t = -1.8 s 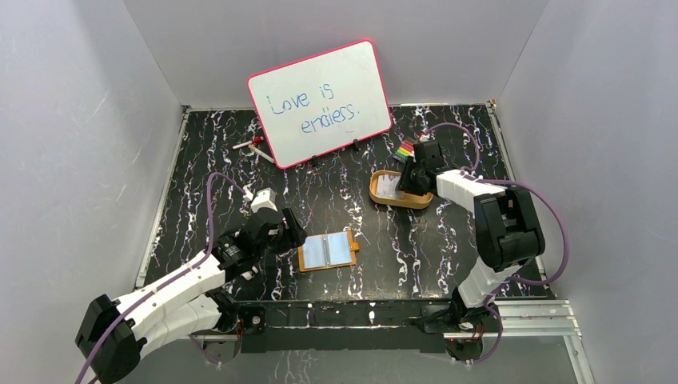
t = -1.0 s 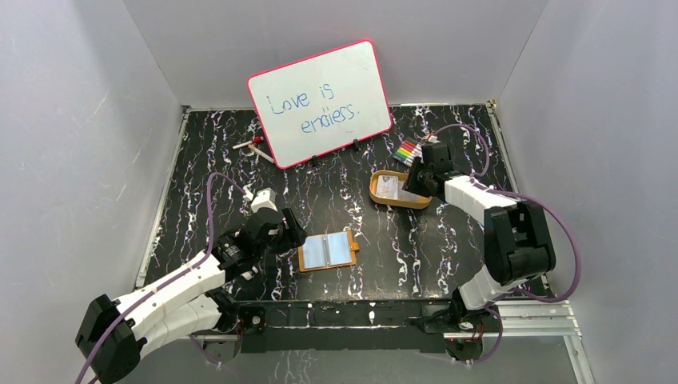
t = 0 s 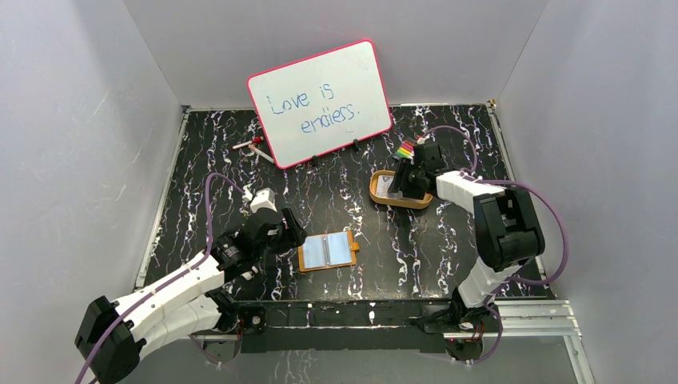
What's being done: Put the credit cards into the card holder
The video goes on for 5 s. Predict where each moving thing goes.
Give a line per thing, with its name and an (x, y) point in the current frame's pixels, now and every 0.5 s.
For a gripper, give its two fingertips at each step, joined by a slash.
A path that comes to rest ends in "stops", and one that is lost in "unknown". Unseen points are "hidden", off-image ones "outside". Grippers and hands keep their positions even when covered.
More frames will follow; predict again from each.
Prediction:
silver credit card: (394, 189) (395, 189) (396, 189) (397, 189) (397, 188) (398, 186) (398, 185) (392, 181) (361, 206) (339, 236) (336, 228)
robot's left gripper: (287, 237)/(305, 232) (287, 238)/(305, 232) (287, 238)/(305, 232) (287, 238)/(305, 233) (287, 238)/(305, 233) (287, 238)/(305, 233) (287, 238)/(305, 233) (285, 236)/(303, 231) (287, 237)/(303, 230) (294, 241)/(309, 233) (309, 232)/(319, 227)
robot's right gripper: (389, 190)/(403, 194) (393, 189)/(403, 192) (398, 189)/(406, 191) (400, 190)/(404, 191) (402, 187)/(402, 188) (401, 184)/(401, 184) (399, 182)/(399, 182) (402, 171)/(402, 171) (371, 208)/(371, 208) (349, 234)/(349, 234) (347, 227)/(347, 227)

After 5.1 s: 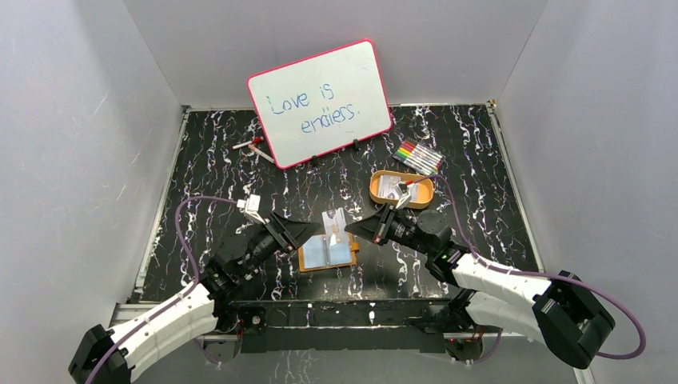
silver credit card: (335, 226) (330, 225) (328, 225) (328, 226) (327, 227) (329, 232) (331, 237) (332, 243) (332, 247) stops
robot's left gripper: (312, 226)/(320, 223) (325, 227)/(329, 226) (327, 225)/(328, 225) (327, 226)/(327, 226) (326, 227)/(328, 228) (300, 244)/(308, 241) (296, 253)/(301, 251) stops
robot's right gripper: (346, 226)/(346, 226) (341, 224)/(341, 224) (336, 225)/(337, 225) (335, 228)/(335, 228) (336, 229)/(336, 229) (343, 233)/(343, 233) (338, 240)/(338, 240) (336, 241)/(336, 241) (335, 247)/(335, 247) stops

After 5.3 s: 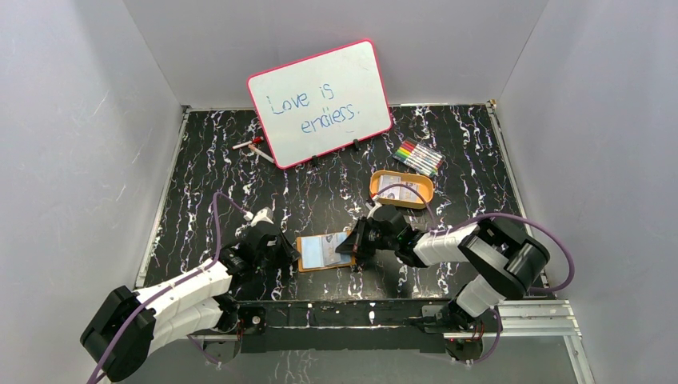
silver credit card: (337, 249) (334, 249) (333, 249) (332, 249) (330, 249) (324, 251) (320, 253) (319, 254) (317, 254) stops
robot's left gripper: (296, 255)/(299, 253) (296, 256)/(299, 254) (296, 255)/(299, 254) (296, 255)/(299, 254) (296, 255)/(299, 254) (296, 255)/(299, 254) (296, 255)/(299, 254) (297, 254)/(299, 253) (297, 254)/(299, 253) (292, 252)/(294, 251) (307, 243)/(310, 242)
robot's right gripper: (337, 249)/(337, 249) (334, 251)/(334, 251) (333, 251)/(333, 251) (332, 251)/(332, 251) (330, 249)/(330, 249) (323, 252)/(323, 252) (321, 254)/(325, 255) (318, 254)/(323, 255) (312, 255)/(318, 256) (318, 247)/(327, 247) (339, 248)/(346, 248)

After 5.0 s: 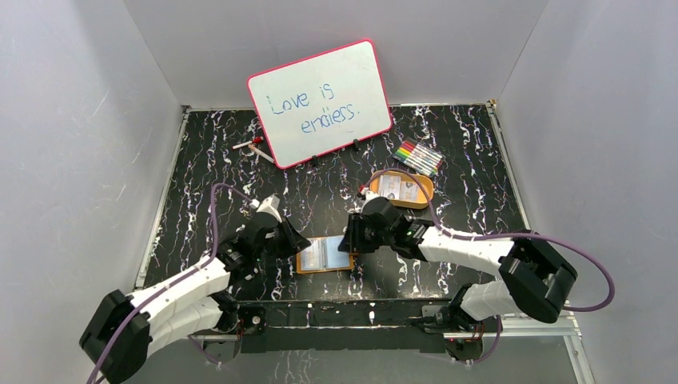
robot's right gripper: (339, 248)/(346, 248) (339, 256)/(347, 256) (337, 258)/(345, 259) (331, 258)/(339, 259) (325, 255)/(332, 256) (332, 244)/(340, 245) (338, 253)/(347, 254) (333, 253)/(341, 254) (330, 250)/(337, 251) stops

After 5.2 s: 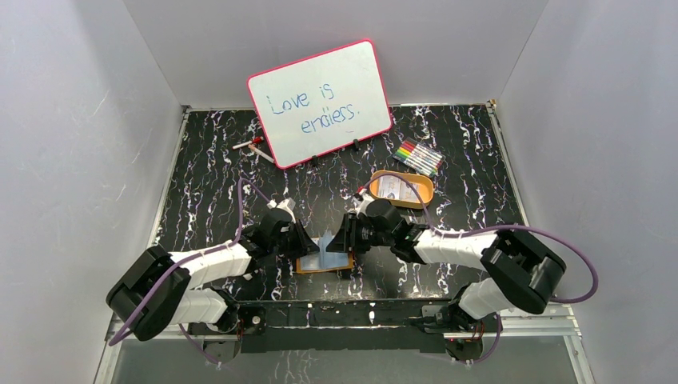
robot's left gripper: (316, 249)/(319, 248) (317, 249)/(319, 248) (314, 249)/(316, 248) (300, 237)/(303, 236) (307, 243)/(310, 242) (302, 236)/(306, 235) (303, 243)/(306, 241) stops
robot's right gripper: (327, 248)/(334, 248) (329, 246)/(337, 246) (320, 250)/(324, 250) (324, 256)/(328, 256) (329, 245)/(334, 245) (385, 178)/(399, 183) (396, 184)/(409, 191) (393, 186)/(401, 190) (396, 187)/(399, 189) (401, 187)/(403, 187) (403, 180)/(403, 180)

